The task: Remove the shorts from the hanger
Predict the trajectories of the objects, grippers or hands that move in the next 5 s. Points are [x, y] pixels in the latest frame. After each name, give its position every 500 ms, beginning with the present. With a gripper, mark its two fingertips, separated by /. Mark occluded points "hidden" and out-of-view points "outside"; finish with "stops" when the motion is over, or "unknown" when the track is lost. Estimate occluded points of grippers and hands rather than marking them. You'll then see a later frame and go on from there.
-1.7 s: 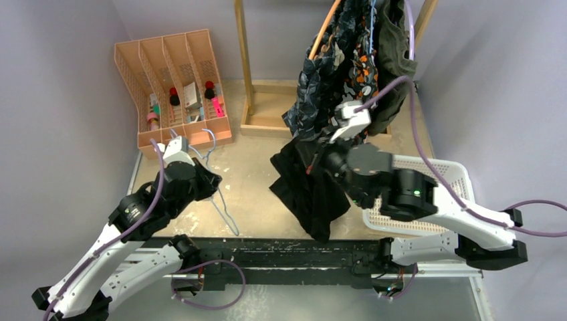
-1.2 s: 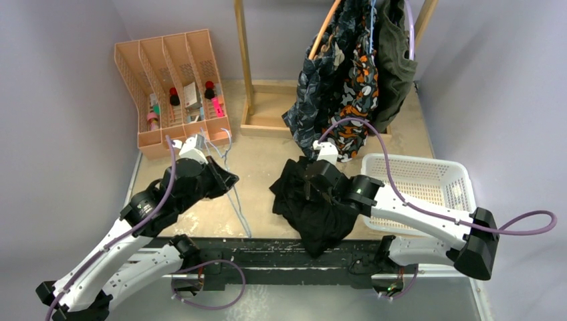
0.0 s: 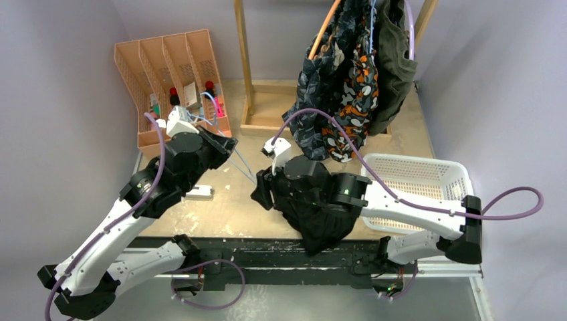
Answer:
light blue wire hanger: [223, 145] [229, 139] [240, 125] [262, 84] [273, 36] [277, 16] [282, 12] [279, 13] [281, 15] [287, 22] [291, 24]
robot's left gripper: [234, 141]/[235, 140] [231, 142]/[232, 141] [207, 156]/[223, 144] [191, 168]/[209, 155] [193, 172]/[212, 160] [193, 172]/[211, 161] [193, 172]/[212, 161] [193, 172]/[212, 161] [193, 172]/[212, 161] [196, 171]/[214, 160] [199, 174]/[217, 163]
robot's right gripper: [253, 194]/[264, 185] [259, 188]/[259, 188] [270, 176]/[270, 176] [278, 145]/[278, 145] [288, 102]/[288, 102] [286, 80]/[286, 80] [295, 69]/[295, 69] [292, 75]/[292, 75] [300, 73]/[301, 73] [297, 79]/[300, 79] [293, 86]/[301, 84]

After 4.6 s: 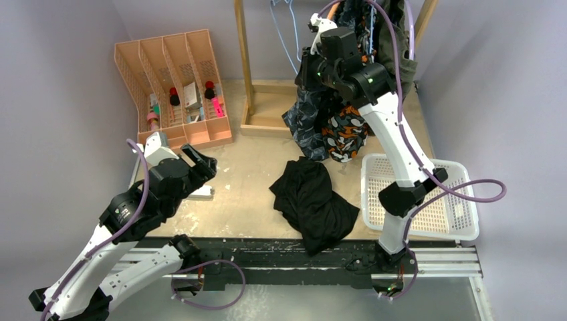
black shorts: [313, 204] [313, 204] [313, 204] [313, 204] [313, 204] [312, 204] [297, 206] [289, 192] [294, 202] [299, 212] [299, 213]
robot's left gripper: [196, 171]/[215, 160] [199, 175]/[218, 164] [189, 175]/[213, 166] [180, 179]/[206, 169] [171, 180]/[196, 167] stops
robot's right gripper: [297, 80]/[301, 79] [294, 92]/[301, 91] [307, 137]/[317, 135] [313, 193]/[335, 195] [292, 210]/[318, 208] [285, 214]/[309, 211] [285, 207]/[285, 207] [284, 182]/[285, 182] [299, 217]/[306, 217] [274, 207]/[299, 206] [287, 205]/[289, 205]

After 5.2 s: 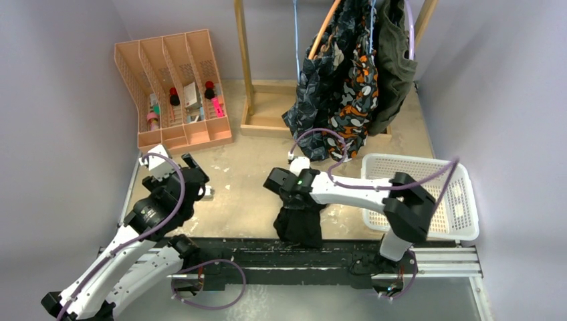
black shorts: [299, 213] [324, 202] [357, 175] [377, 179] [385, 184] [393, 188] [396, 191] [400, 194] stops
robot's right gripper: [294, 202]/[295, 202] [327, 181]/[330, 181] [366, 146]/[368, 148] [395, 154]/[397, 156] [399, 161]/[400, 162] [409, 169]/[411, 171] [404, 157]/[415, 170] [391, 136]/[406, 148] [371, 140]/[385, 145] [315, 155]/[331, 154] [314, 88]/[331, 90]

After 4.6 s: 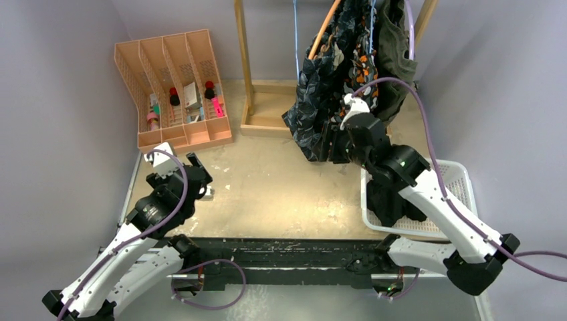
dark grey patterned shorts: [319, 84] [319, 84] [319, 84] [319, 84] [319, 84] [319, 85] [319, 86] [318, 91] [318, 96] stops
wooden hanger: [330, 16] [330, 16] [330, 16] [330, 16] [330, 15] [331, 14] [332, 13] [329, 12] [327, 10] [323, 9] [319, 9]
robot's right gripper: [314, 148]/[330, 148] [316, 84]/[331, 86] [314, 53]/[329, 57] [311, 40]/[327, 44] [315, 31]/[330, 36] [312, 35]/[321, 39] [320, 32]/[322, 33] [318, 32]/[320, 34] [321, 30]/[323, 31] [312, 28]/[313, 29] [317, 29]/[317, 30]

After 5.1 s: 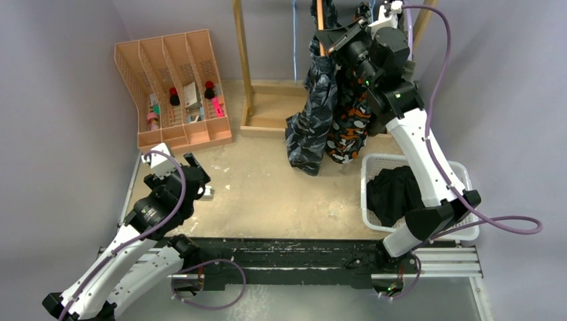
dark grey patterned shorts: [315, 98] [309, 92] [302, 90] [298, 91] [299, 92] [301, 92] [303, 92] [304, 92] [306, 100] [307, 118] [302, 146]
wooden hanger: [320, 11] [311, 11] [305, 11] [301, 12] [300, 13] [301, 14] [303, 14] [305, 18] [303, 48] [297, 98] [286, 150]
robot's right gripper: [317, 33]/[318, 34] [312, 37]/[315, 40] [300, 30]/[309, 37] [289, 29]/[299, 37] [280, 24]/[289, 31] [278, 24]/[282, 28] [283, 29]/[284, 30] [290, 21]/[291, 22] [279, 68]/[279, 69] [278, 127]/[279, 127] [282, 188]/[283, 188]

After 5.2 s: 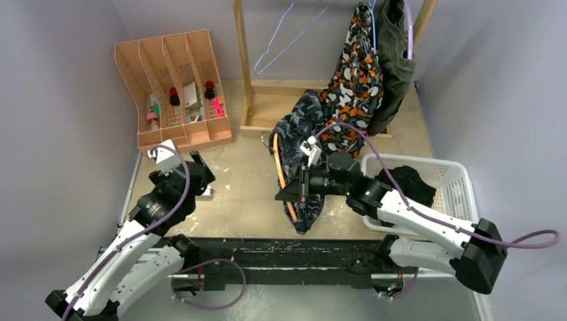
dark grey patterned shorts: [299, 159] [295, 160] [292, 160] [290, 160] [280, 154] [273, 153] [272, 154] [269, 155] [263, 157] [261, 163] [263, 165]
wooden hanger: [281, 175] [275, 177] [266, 176] [265, 175] [255, 168] [248, 166] [246, 167] [242, 165] [237, 165] [237, 172] [231, 174]
robot's left gripper: [178, 180]/[204, 167] [232, 167]/[249, 158] [264, 172]/[274, 166] [271, 170]/[272, 169] [260, 163]/[262, 162] [253, 161]/[255, 160] [252, 162]/[254, 161] [247, 158]/[249, 157] [242, 153]/[244, 152] stops
robot's right gripper: [276, 197]/[276, 197] [269, 199]/[270, 199] [261, 198]/[261, 198] [258, 198]/[259, 197] [267, 191]/[273, 189] [265, 197]/[273, 197] [261, 194]/[270, 194] [263, 198]/[263, 198] [270, 205]/[270, 205] [256, 223]/[256, 223] [267, 215]/[267, 215]

